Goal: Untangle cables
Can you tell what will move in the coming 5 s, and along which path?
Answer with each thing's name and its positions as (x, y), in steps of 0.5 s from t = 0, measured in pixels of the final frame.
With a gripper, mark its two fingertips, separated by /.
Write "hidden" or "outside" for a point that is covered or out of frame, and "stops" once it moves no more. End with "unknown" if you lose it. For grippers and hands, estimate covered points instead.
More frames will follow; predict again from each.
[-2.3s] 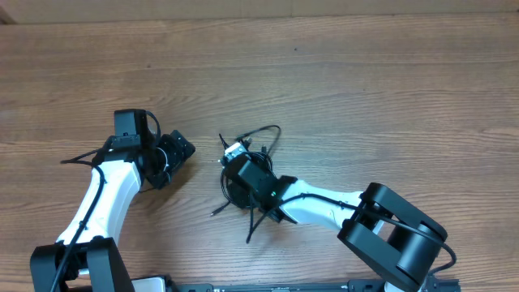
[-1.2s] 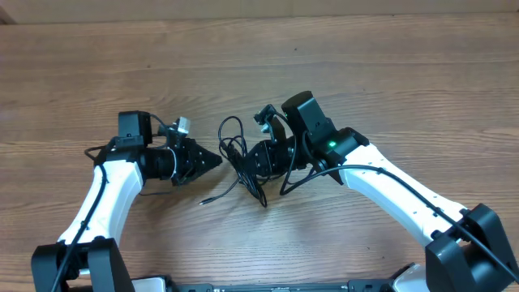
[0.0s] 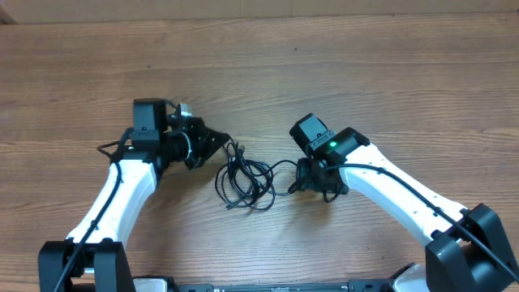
black cable with silver plugs: (245, 180) (246, 178) (247, 176) (257, 154) (265, 135) (271, 129) (276, 126) stops
black USB cable: (246, 181) (247, 178) (248, 176) (257, 153) (265, 134) (272, 129) (280, 127) stops
thin black USB cable: (258, 180) (261, 179) (264, 178) (273, 162) (280, 148) (284, 139) (288, 131) stops
robot's left gripper: (227, 138)/(227, 138) (203, 125)/(204, 124) (166, 138)/(166, 138) (171, 149)/(171, 149) (169, 160)/(169, 160) (169, 165)/(169, 165) (188, 167)/(189, 165) (235, 172)/(245, 160) (255, 165)/(266, 146) (255, 152)/(263, 135) (261, 146)/(268, 130)
robot's right gripper: (304, 182)/(329, 185) (264, 236)/(288, 228) (220, 235)/(235, 223) (226, 194)/(240, 185) (242, 159)/(263, 149) (272, 126)/(300, 122) (284, 119)/(309, 120) (282, 122)/(307, 124) stops

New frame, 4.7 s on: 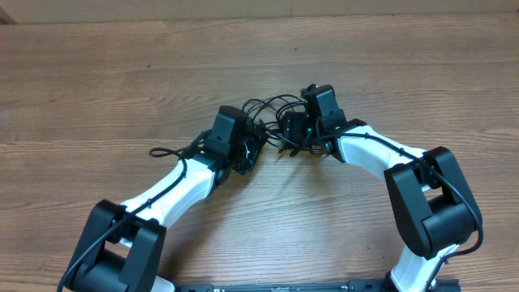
black cable with silver plugs: (276, 124) (276, 125) (275, 129) (281, 136) (291, 145) (284, 149) (272, 165) (261, 180) (270, 184) stops
black USB cable: (281, 126) (281, 126) (284, 128) (299, 135) (322, 145) (344, 149) (333, 161) (323, 172) stops
thin black USB cable: (289, 130) (289, 130) (294, 132) (309, 139) (329, 147) (354, 152) (347, 159) (341, 166) stops
robot's left gripper: (258, 151)/(265, 134) (265, 142)/(269, 134) (263, 136)/(264, 136) (228, 124)/(228, 124) (196, 127)/(197, 126) (146, 142)/(147, 142) (108, 174)/(108, 174) (90, 187)/(90, 186) (130, 159)/(135, 148) (150, 180)/(158, 144) (246, 195)/(250, 158)
robot's right gripper: (284, 123)/(308, 124) (284, 123)/(308, 125) (286, 128)/(308, 130) (320, 146)/(320, 147) (342, 153)/(342, 153) (363, 153)/(364, 153) (381, 151)/(388, 157) (419, 140)/(433, 161) (342, 143)/(364, 160) (322, 154)/(352, 169) (327, 152)/(359, 168)

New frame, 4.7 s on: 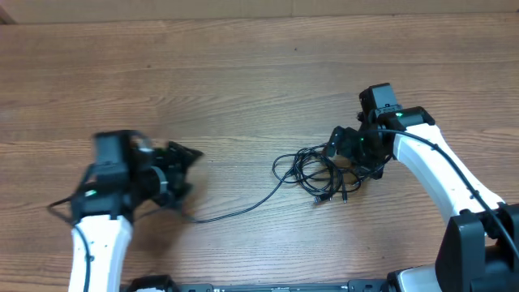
black cable with silver plugs: (273, 183) (273, 183) (273, 183) (276, 180) (273, 172) (256, 166) (249, 164) (251, 163) stops
black USB cable: (323, 172) (323, 172) (323, 172) (323, 172) (316, 173) (299, 176) (292, 177) (292, 177) (292, 177) (292, 179) (295, 184)
thin black USB cable: (341, 166) (341, 166) (341, 166) (341, 166) (334, 167) (317, 170) (310, 171) (310, 171) (310, 171) (309, 173) (313, 174)
robot's left gripper: (190, 184)/(199, 153) (268, 185)/(270, 165) (264, 221)/(266, 193) (257, 214)/(259, 198) (257, 199)/(257, 199) (215, 179)/(215, 179) (212, 196)/(223, 174) (226, 197)/(230, 190) (230, 188)/(231, 188) (228, 181)/(228, 181) (227, 180)/(227, 180)
robot's right gripper: (326, 153)/(356, 168) (326, 153)/(360, 169) (329, 154)/(364, 168) (330, 155)/(365, 169) (329, 157)/(364, 172) (293, 150)/(324, 161) (278, 153)/(309, 164) (280, 154)/(311, 164) (279, 153)/(307, 171) (257, 166)/(281, 181) (273, 173)/(273, 173)

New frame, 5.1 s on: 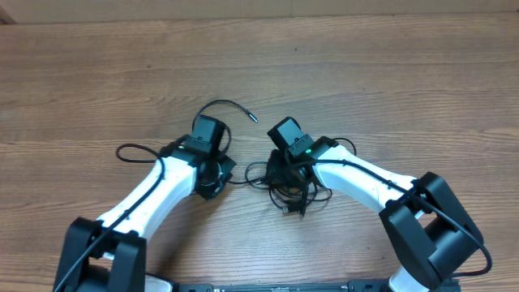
black cable with silver plugs: (255, 165) (236, 160) (219, 164) (210, 176) (212, 181) (214, 187) (225, 189) (179, 161) (97, 164) (68, 178) (87, 178)
black USB cable: (295, 185) (324, 179) (341, 175) (342, 175) (342, 175) (342, 176) (341, 177) (367, 180) (407, 188) (420, 191) (418, 191)
thin black USB cable: (315, 174) (347, 175) (371, 174) (378, 174) (379, 178) (379, 183) (376, 185) (392, 189) (422, 202) (433, 209) (431, 209)
robot's left gripper: (222, 178)/(223, 178) (151, 146)/(151, 146) (99, 159)/(99, 159) (48, 162)/(48, 162) (1, 143)/(1, 143) (49, 166)/(49, 166) (108, 146)/(108, 146) (74, 124)/(74, 124) outside outside (62, 136)/(62, 136)
robot's right gripper: (279, 177)/(279, 177) (368, 165)/(368, 165) (419, 168)/(420, 168) (441, 172)/(441, 172) (452, 165)/(460, 178) (377, 145)/(405, 171) (335, 158)/(368, 179) (382, 178)/(382, 178) (453, 195)/(453, 195) (445, 190)/(445, 192) (435, 184)/(437, 187)

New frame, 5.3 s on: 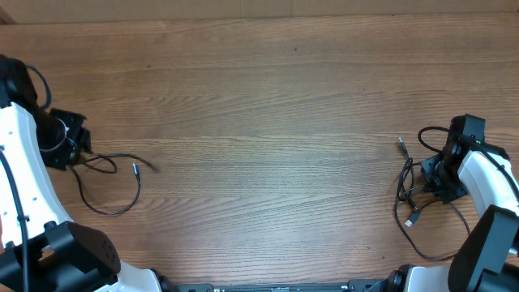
black cable with silver plugs: (109, 177) (106, 182) (103, 187) stops
black USB cable: (418, 191) (392, 182) (366, 173) (346, 169) (336, 174) (326, 178) (326, 178) (326, 178) (326, 181) (327, 185) (309, 174)
thin black USB cable: (431, 209) (412, 193) (394, 176) (380, 168) (373, 171) (367, 174) (367, 174) (367, 174) (367, 175) (367, 176) (354, 171)
robot's left gripper: (86, 161)/(90, 151) (73, 190)/(86, 147) (138, 144)/(166, 111) (186, 122)/(223, 104) (225, 126)/(264, 115) (293, 120)/(331, 132) (320, 139)/(350, 159) (331, 142)/(348, 153) (336, 145)/(348, 153) (339, 160)/(340, 160) (312, 139)/(312, 139)
robot's right gripper: (434, 184)/(436, 189) (431, 182)/(436, 190) (370, 167)/(370, 167) (322, 165)/(342, 169) (361, 135)/(397, 150) (420, 139)/(458, 170) (426, 146)/(463, 180) (419, 145)/(455, 178) stops

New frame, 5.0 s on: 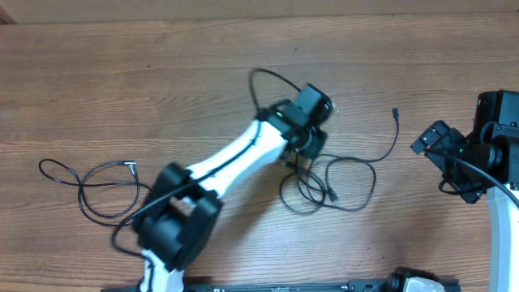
black USB cable: (309, 174) (291, 151) (273, 127) (259, 116) (249, 113) (229, 115) (154, 131) (138, 116) (139, 98) (119, 102) (144, 106)
thin black USB cable: (354, 171) (338, 160) (323, 148) (308, 148) (295, 155) (300, 158) (314, 166) (341, 169) (369, 180) (372, 184) (364, 177)
robot's left gripper: (312, 139)/(312, 139) (291, 104)/(291, 104) (274, 84)/(274, 84) (258, 34)/(258, 34) (234, 13)/(234, 13) outside outside (0, 0)/outside outside (107, 0)/(107, 0) (134, 76)/(141, 72)
robot's right gripper: (418, 145)/(454, 179) (418, 145)/(454, 179) (404, 121)/(432, 155) (335, 124)/(365, 151) (289, 134)/(318, 158) (295, 146)/(308, 155) (353, 141)/(353, 141) (413, 157)/(413, 157) (471, 212)/(471, 212) (443, 192)/(443, 192) (388, 167)/(391, 170)

